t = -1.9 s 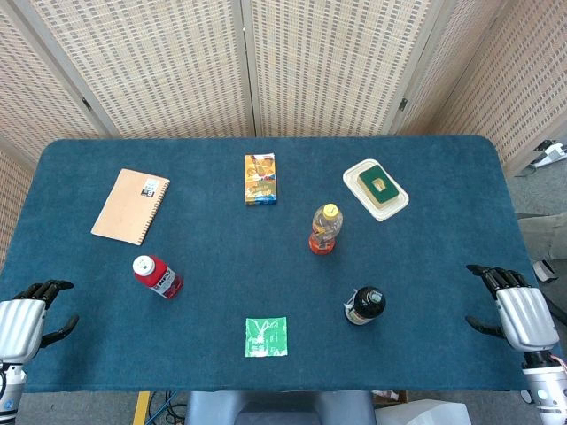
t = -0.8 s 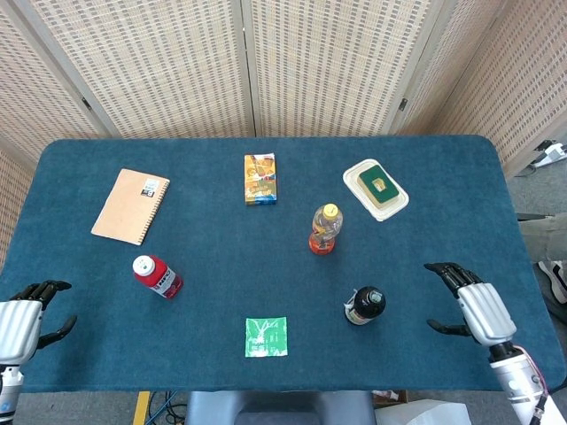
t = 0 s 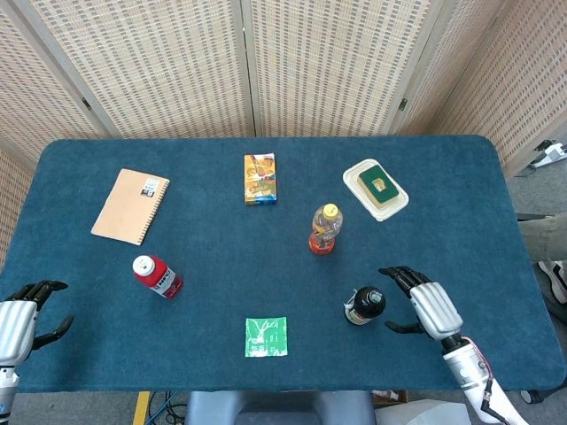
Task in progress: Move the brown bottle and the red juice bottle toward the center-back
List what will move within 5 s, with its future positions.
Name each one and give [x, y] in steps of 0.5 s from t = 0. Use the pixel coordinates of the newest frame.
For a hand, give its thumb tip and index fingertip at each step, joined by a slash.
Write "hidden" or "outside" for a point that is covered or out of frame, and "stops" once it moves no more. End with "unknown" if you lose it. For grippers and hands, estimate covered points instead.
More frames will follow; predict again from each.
brown bottle: [364, 305] [364, 305] [364, 305] [368, 298] [376, 275] [380, 251] [382, 233] [380, 225] [377, 228] [377, 230] [376, 232]
right robot hand: [385, 322]/[378, 270] [376, 327]/[371, 275] [368, 326]/[364, 277] [367, 315]/[368, 276] [372, 291]/[377, 256] [374, 267]/[382, 232] [375, 248]/[385, 214] [372, 240]/[384, 206] [370, 242]/[381, 208] stops

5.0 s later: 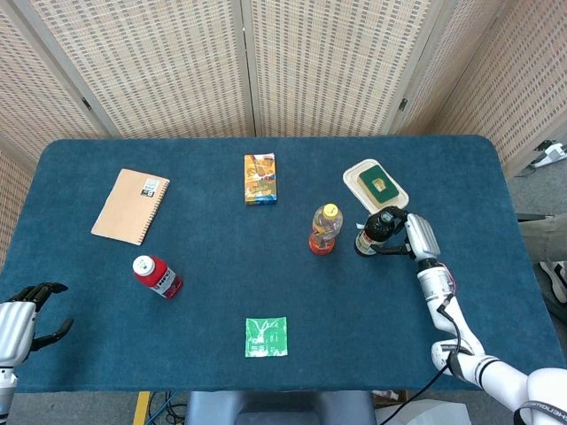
left robot hand: [72, 320]/[67, 288] [73, 320]/[68, 289] [74, 320]/[71, 288] [89, 314]/[86, 283] [121, 306]/[116, 263] [136, 297]/[126, 249] [143, 295]/[132, 247] [157, 295]/[147, 247] [159, 291]/[152, 248] [164, 287]/[154, 253] [166, 281]/[159, 249]
right robot hand: [370, 246]/[379, 211] [374, 245]/[384, 200] [379, 252]/[391, 197] [407, 272]/[417, 209] [433, 302]/[442, 235] [441, 319]/[447, 253] [441, 323]/[446, 258] stops

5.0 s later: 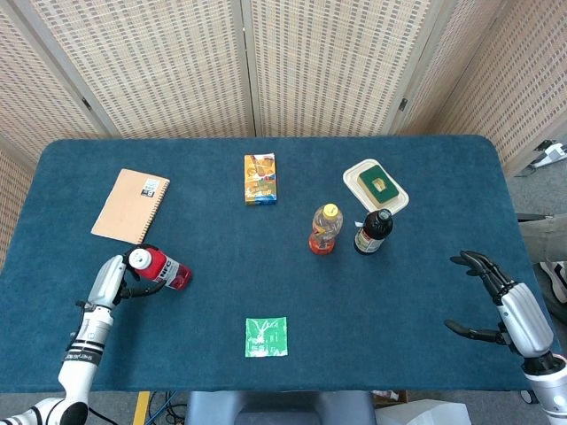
red juice bottle: [160, 268] [184, 251] [201, 241] [218, 233] [235, 234] [249, 233] [252, 233] [253, 231] [251, 231] stops
left robot hand: [166, 281]/[159, 249] [190, 267]/[183, 231] [207, 256]/[200, 220] [224, 249]/[219, 212] [240, 250]/[237, 212] [253, 251]/[252, 211] [256, 251]/[254, 211] [259, 248]/[256, 208] [258, 247]/[254, 202] [254, 248]/[250, 199] [249, 248]/[245, 196]

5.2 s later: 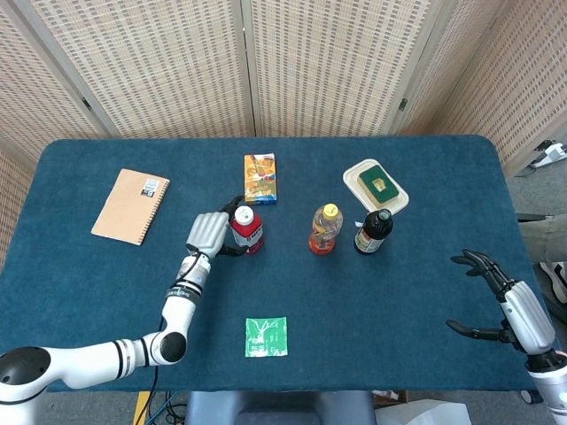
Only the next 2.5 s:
left robot hand: [248, 247]/[243, 196] [227, 250]/[221, 196] [194, 267]/[189, 212] [155, 297]/[151, 241] [120, 330]/[116, 275] [110, 327]/[103, 274]
right robot hand: [446, 321]/[451, 259] [443, 323]/[447, 260] [442, 323]/[444, 261] [447, 320]/[448, 261] [458, 318]/[455, 263] [457, 320]/[455, 265]

